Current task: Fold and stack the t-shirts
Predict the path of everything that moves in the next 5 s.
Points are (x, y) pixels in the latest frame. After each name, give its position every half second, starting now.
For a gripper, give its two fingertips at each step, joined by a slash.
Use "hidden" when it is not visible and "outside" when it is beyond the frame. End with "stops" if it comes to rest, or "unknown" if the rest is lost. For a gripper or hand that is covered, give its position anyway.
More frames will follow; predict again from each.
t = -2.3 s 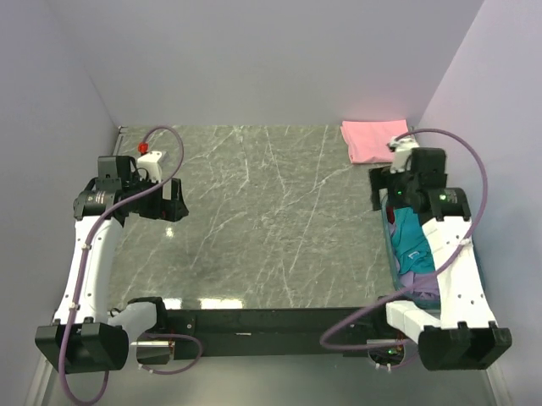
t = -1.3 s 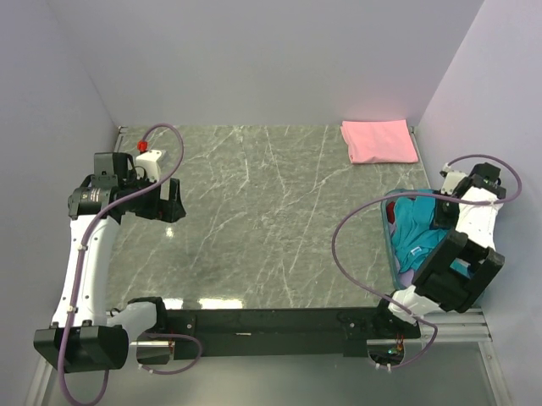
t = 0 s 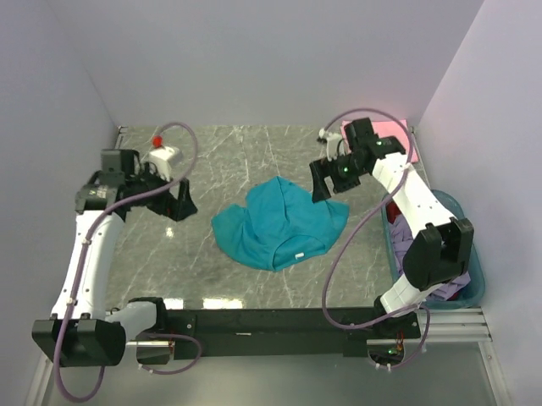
teal t-shirt: (279, 227) (279, 227) (280, 226) (274, 228) (262, 231) (259, 230) (258, 208) (274, 189) (283, 213) (271, 232) (252, 239)
robot's left gripper: (174, 198)/(197, 209) (235, 245)/(239, 263) (237, 255)/(238, 271) (208, 244)/(208, 246) (202, 249)/(203, 252) (201, 249)/(202, 251) (190, 209)/(190, 209) (157, 172)/(157, 172) (134, 167)/(134, 167) (160, 196)/(166, 197) (135, 203)/(151, 204)
robot's right gripper: (313, 200)/(332, 192) (332, 231)/(341, 226) (341, 232)/(353, 219) (340, 225)/(347, 209) (327, 247)/(329, 229) (322, 245)/(322, 231) (325, 195)/(325, 195) (369, 133)/(369, 133) (401, 110)/(401, 110) (295, 126)/(302, 117) (313, 145)/(326, 133)

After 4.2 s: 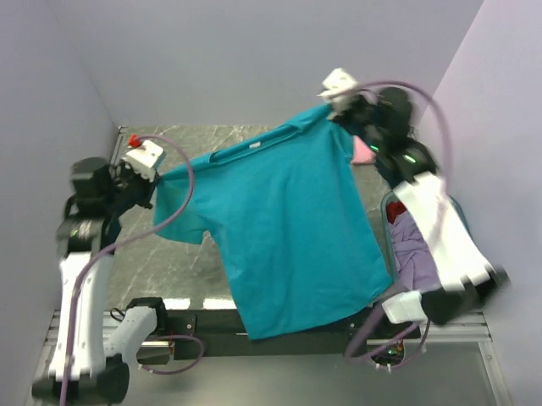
teal t-shirt: (286, 227) (258, 236) (252, 239) (252, 237) (251, 219) (250, 203) stops
robot's left gripper: (159, 177)/(159, 177) (129, 210)/(150, 209) (146, 207)/(156, 208) (145, 220)/(160, 227) (170, 216)/(177, 219) (162, 185)/(175, 187) (170, 238)/(177, 244) (173, 233)/(182, 242) (177, 218)/(178, 219) (164, 231)/(171, 238) (140, 231)/(155, 235)
robot's right gripper: (340, 101)/(340, 101) (293, 125)/(305, 113) (316, 195)/(322, 188) (321, 228)/(324, 225) (319, 198)/(320, 197) (307, 168)/(314, 161) (297, 210)/(302, 205) (304, 249)/(307, 245) (308, 246)/(311, 243) (307, 245)/(309, 242) (279, 258)/(281, 253)

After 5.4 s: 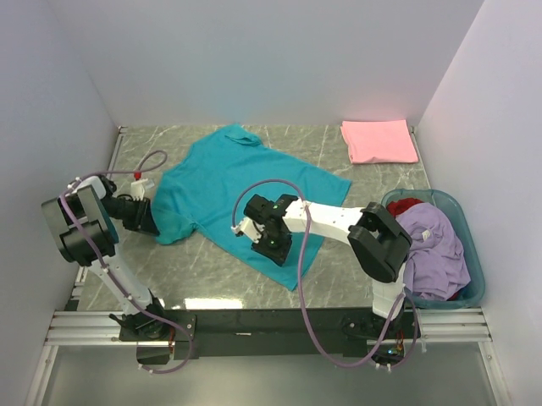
teal t-shirt: (250, 201) (248, 201) (250, 200) (252, 200) (247, 212) (245, 217) (245, 217) (242, 219) (238, 221) stops
robot's left gripper: (157, 233)/(159, 233) (131, 223)/(141, 220) (154, 227)/(163, 229) (170, 200)/(176, 203) (166, 234)/(167, 235) (158, 187)/(165, 190) (187, 161)/(192, 161) (185, 176)/(188, 175) (171, 174)/(178, 173) (175, 159)/(186, 157) (177, 161)/(188, 160)
robot's right gripper: (280, 265)/(282, 260) (297, 260)/(298, 258) (310, 257)/(311, 254) (336, 238)/(337, 235) (327, 226)/(329, 222) (314, 211)/(316, 208) (319, 170)/(321, 169) (315, 182)/(317, 182) (312, 177)/(317, 175) (307, 149)/(316, 148) (312, 155)/(327, 152)

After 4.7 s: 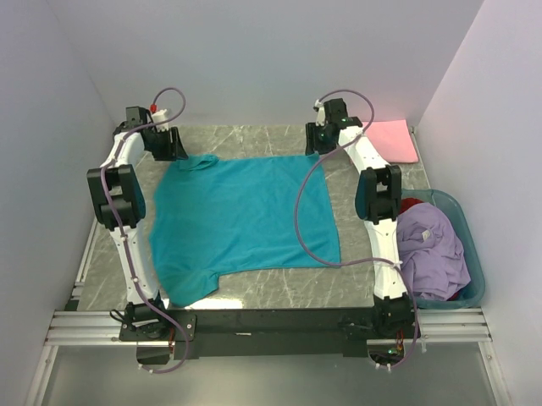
robot's left gripper: (176, 159)/(187, 158) (177, 162)/(188, 161) (177, 164)/(187, 162) (176, 169)/(186, 167) (176, 165)/(184, 163) (177, 161)/(184, 160) (184, 163)/(188, 163) (186, 164)/(186, 164) (180, 144)/(180, 144) stops
robot's right gripper: (306, 153)/(318, 153) (313, 155)/(326, 151) (312, 160)/(322, 155) (310, 160)/(313, 158) (312, 161)/(312, 161) (310, 162)/(310, 162) (310, 161)/(310, 161) (310, 162)/(310, 162) (310, 152)/(310, 152) (311, 152)/(318, 146) (310, 158)/(316, 152)

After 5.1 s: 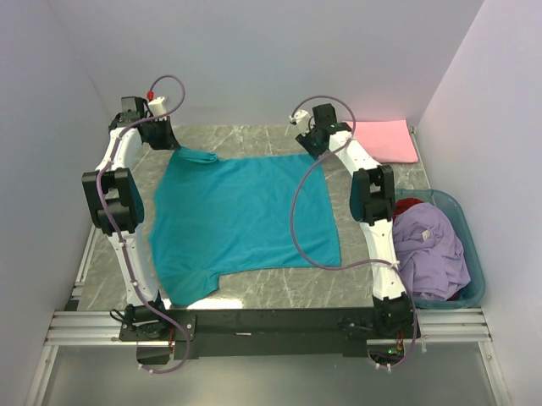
robot's left gripper: (180, 147)/(180, 147) (182, 147)/(182, 147) (181, 147)/(181, 147) (183, 157)/(183, 157) (183, 163)/(183, 163) (183, 164)/(183, 164) (181, 148)/(181, 148) (180, 144)/(180, 144) (175, 157)/(175, 157) (174, 185)/(174, 185) (175, 206)/(175, 206)
robot's right gripper: (310, 155)/(316, 149) (310, 158)/(313, 154) (311, 158)/(311, 158) (313, 165)/(313, 165) (311, 171)/(320, 161) (314, 167)/(314, 167) (317, 160)/(317, 160) (320, 151)/(320, 151) (321, 157)/(321, 157) (322, 161)/(322, 161) (325, 182)/(325, 182)

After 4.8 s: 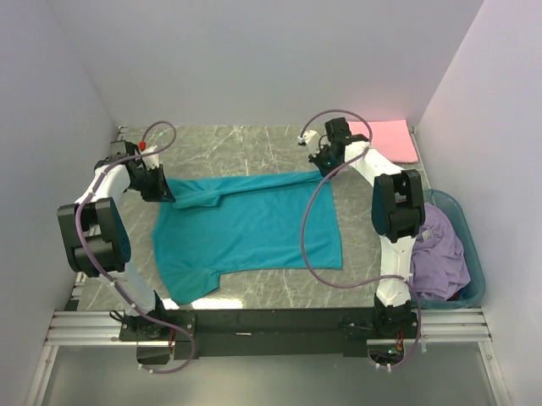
robot's left gripper: (174, 200)/(174, 200) (173, 209)/(173, 209) (161, 202)/(168, 200) (154, 178)/(164, 173) (166, 181)/(174, 175) (169, 182)/(169, 182) (155, 179)/(165, 175) (171, 213)/(183, 210) (177, 214)/(188, 211) (185, 218)/(185, 218) (182, 221)/(182, 221)
robot's right gripper: (324, 175)/(324, 175) (324, 186)/(324, 186) (322, 193)/(325, 189) (317, 163)/(321, 159) (321, 178)/(324, 175) (325, 178)/(326, 177) (326, 176)/(331, 169) (322, 201)/(326, 193) (324, 197)/(326, 192) stops

